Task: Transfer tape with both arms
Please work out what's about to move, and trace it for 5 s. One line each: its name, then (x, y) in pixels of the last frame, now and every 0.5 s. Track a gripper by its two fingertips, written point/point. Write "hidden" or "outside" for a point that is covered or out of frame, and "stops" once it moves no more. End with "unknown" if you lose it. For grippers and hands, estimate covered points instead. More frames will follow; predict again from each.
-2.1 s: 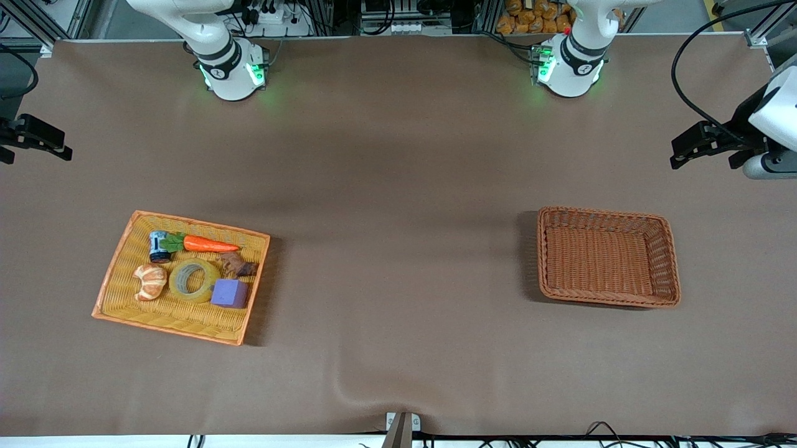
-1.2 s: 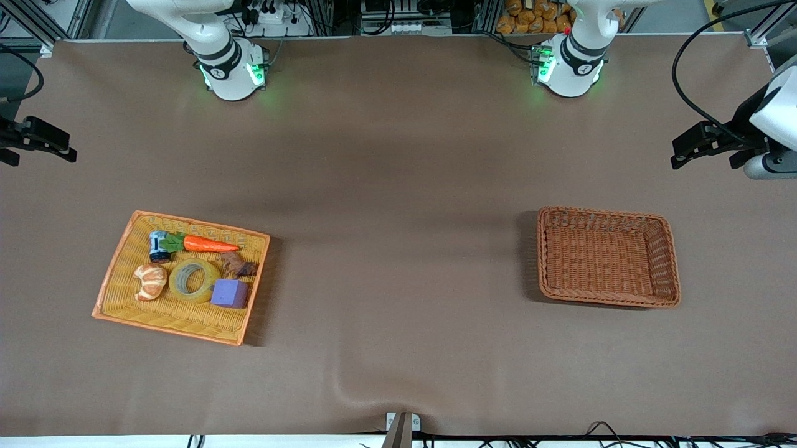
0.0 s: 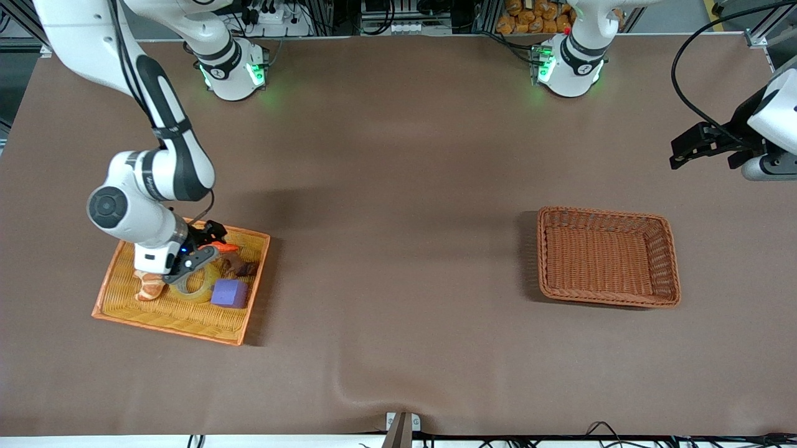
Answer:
yellow tape roll: (194, 280) (195, 281) (190, 278) (206, 267) (283, 254) (364, 249) (397, 246) stops
robot's left gripper: (674, 165)/(727, 164) (673, 165)/(727, 164) (673, 165)/(726, 164) (673, 165)/(726, 165) (673, 166)/(726, 165) (671, 167)/(724, 166) (662, 176)/(713, 176) (627, 197)/(674, 199) (546, 218)/(589, 218) (442, 233)/(479, 228) (400, 244)/(434, 238)
robot's right gripper: (191, 262)/(221, 242) (197, 275)/(224, 254) (208, 271)/(218, 263) (197, 260)/(204, 254) (297, 240)/(306, 236) (387, 244)/(395, 242) (408, 241)/(422, 240) (320, 252)/(360, 249) (207, 222)/(250, 222) (76, 180)/(123, 181) (21, 166)/(71, 166)

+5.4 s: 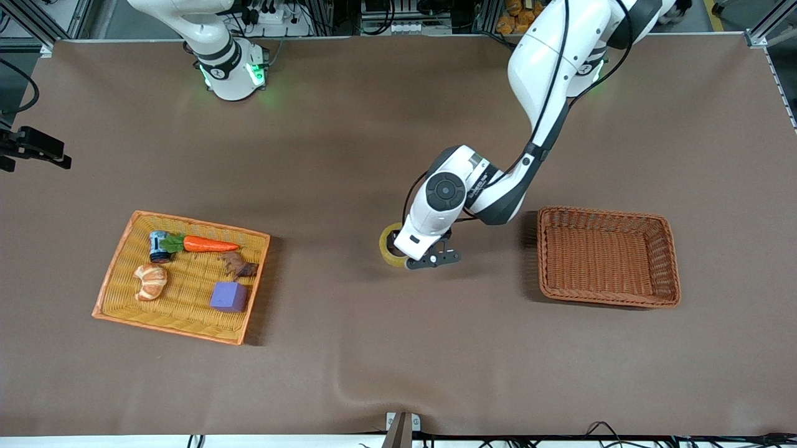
yellow tape roll: (401, 245) (400, 246) (403, 251) (446, 262) (537, 257) (585, 255) (592, 253) stops
robot's left gripper: (398, 246)/(430, 241) (395, 242)/(425, 238) (407, 247)/(415, 246) (465, 264)/(474, 264) (556, 259)/(565, 259) (607, 255)/(616, 255) (611, 255)/(619, 255) (606, 257)/(624, 258) (648, 263)/(692, 264) (683, 244)/(734, 245) (710, 205)/(767, 205)

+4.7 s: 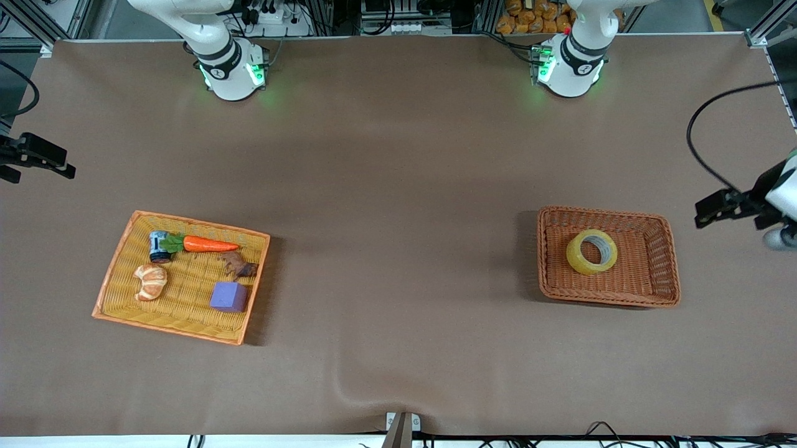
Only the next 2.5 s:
robot's left gripper: (700, 224)/(755, 225) (709, 203)/(765, 203) (712, 198)/(768, 198) (699, 181)/(754, 181) (689, 159)/(743, 160) (686, 146)/(740, 147)

